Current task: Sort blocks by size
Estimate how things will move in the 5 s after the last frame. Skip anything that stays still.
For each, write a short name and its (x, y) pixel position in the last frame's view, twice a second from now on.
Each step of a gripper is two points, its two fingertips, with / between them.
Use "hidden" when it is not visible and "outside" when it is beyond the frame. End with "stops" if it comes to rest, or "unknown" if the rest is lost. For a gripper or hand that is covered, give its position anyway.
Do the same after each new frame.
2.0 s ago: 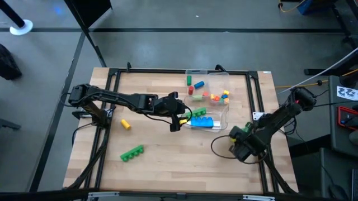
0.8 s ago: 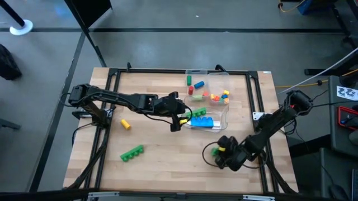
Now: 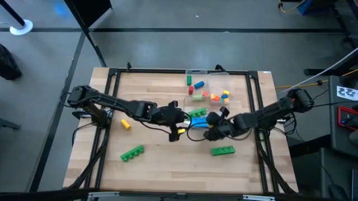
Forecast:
large clear container: (206, 114) (208, 114) (213, 114) stops
long blue brick: (202, 122) (203, 122) (208, 122) stops
long green brick: (196, 113) (198, 113) (202, 114) stops
robot's left gripper: (188, 118)/(188, 127) (188, 121)/(188, 130) (190, 122)/(190, 131) (204, 143)/(203, 152) (208, 147)/(209, 155) (215, 149)/(216, 157) (213, 146)/(214, 154) (212, 140)/(214, 148) (212, 137)/(216, 144) (214, 138)/(215, 142) (214, 138)/(215, 141)
robot's right gripper: (206, 119)/(206, 119) (222, 115)/(222, 115) (230, 112)/(231, 111) (224, 110)/(224, 110) (218, 114)/(218, 114) (218, 117)/(218, 117) (220, 118)/(220, 118) stops

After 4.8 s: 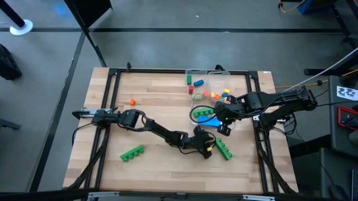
long green brick: (223, 149) (223, 149) (223, 149) (223, 149) (221, 150) (218, 152) (218, 151) (215, 136) (212, 122) (215, 117) (222, 118)
robot's left gripper: (214, 139)/(215, 141) (214, 138)/(215, 141) (214, 138)/(215, 141) (214, 138)/(215, 141) (214, 139)/(215, 141) (215, 141)/(215, 141) (217, 144)/(217, 144) (217, 123)/(217, 123) (208, 103)/(208, 103) (205, 101)/(207, 105) (166, 121)/(167, 126)
robot's right gripper: (219, 118)/(219, 118) (229, 129)/(229, 129) (232, 146)/(232, 146) (227, 145)/(227, 145) (223, 147)/(223, 147) (220, 149)/(220, 149) (221, 152)/(221, 152) (229, 150)/(229, 150) (232, 155)/(232, 155) (230, 156)/(231, 154) (225, 153)/(226, 147)

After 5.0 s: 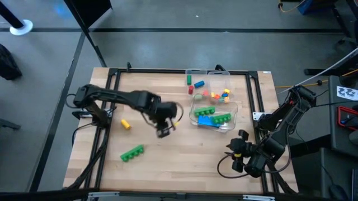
long green brick: (132, 153) (132, 153) (132, 153) (132, 153) (132, 153) (132, 154) (132, 155) (142, 147) (166, 127) (190, 108) (198, 107)
robot's left gripper: (166, 121)/(167, 126) (144, 134)/(144, 139) (138, 138)/(139, 143) (139, 142)/(140, 146) (139, 146)/(141, 149) (140, 149)/(141, 152) (141, 149)/(142, 152) (143, 152)/(143, 152) (166, 144)/(166, 145) (191, 105)/(191, 105) (204, 104)/(205, 105)

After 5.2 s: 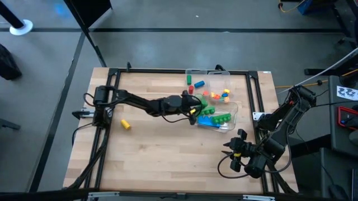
yellow cylinder: (126, 124) (126, 124) (126, 124) hidden hidden hidden (126, 124) (125, 124) (125, 125) (127, 130) (156, 131)
robot's left gripper: (204, 104)/(205, 107) (201, 103)/(203, 108) (190, 106)/(191, 110) (142, 111)/(146, 114) (132, 115)/(132, 120) (124, 119)/(123, 124) (124, 119)/(123, 124) (125, 120)/(123, 125) (129, 123)/(126, 127) (128, 127)/(127, 131) (160, 139)/(159, 143)

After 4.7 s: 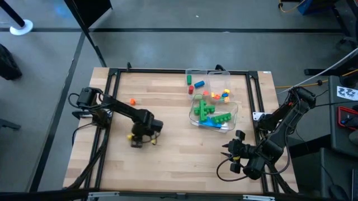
yellow cylinder: (132, 137) (172, 127) (199, 95) (198, 76) stops
small orange block: (132, 102) (132, 102) (132, 102) (132, 102) (132, 102) (132, 102) (133, 102) (134, 102) (166, 100) (185, 97) (186, 107)
robot's left gripper: (136, 135)/(135, 139) (174, 135)/(174, 139) (203, 90)/(204, 95) (201, 78)/(204, 83) (161, 84)/(166, 88) (131, 98)/(137, 101) (131, 100)/(137, 102) (134, 103)/(137, 104) (168, 102)/(169, 103) (187, 96)/(187, 97) (189, 110)/(189, 111)
robot's right gripper: (221, 153)/(222, 147) (221, 153)/(222, 147) (221, 153)/(222, 147) (221, 153)/(222, 147) (221, 153)/(222, 147) (221, 153)/(222, 147) (221, 153)/(222, 147) (221, 153)/(222, 147) (221, 153)/(222, 147) (215, 133)/(218, 127) (201, 118)/(203, 112)

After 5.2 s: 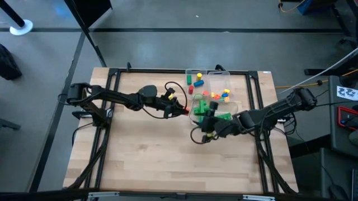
small orange block: (186, 111) (186, 114) (186, 118) (186, 119) (185, 122) (187, 118) hidden hidden hidden hidden hidden
robot's left gripper: (189, 111)/(189, 112) (189, 116)/(188, 117) (189, 118)/(188, 119) (189, 119)/(188, 121) (189, 120)/(187, 122) (183, 120)/(179, 123) (175, 94)/(173, 98) (159, 92)/(159, 97) (149, 102)/(149, 108) (148, 107)/(148, 113) (150, 108)/(149, 114)
robot's right gripper: (194, 120)/(195, 114) (190, 122)/(192, 110) (183, 125)/(184, 113) (182, 125)/(183, 115) (182, 124)/(183, 117) (184, 120)/(186, 113) (195, 102)/(198, 97) (212, 91)/(214, 86) (215, 88)/(218, 82) (215, 92)/(218, 85) (219, 98)/(221, 92)

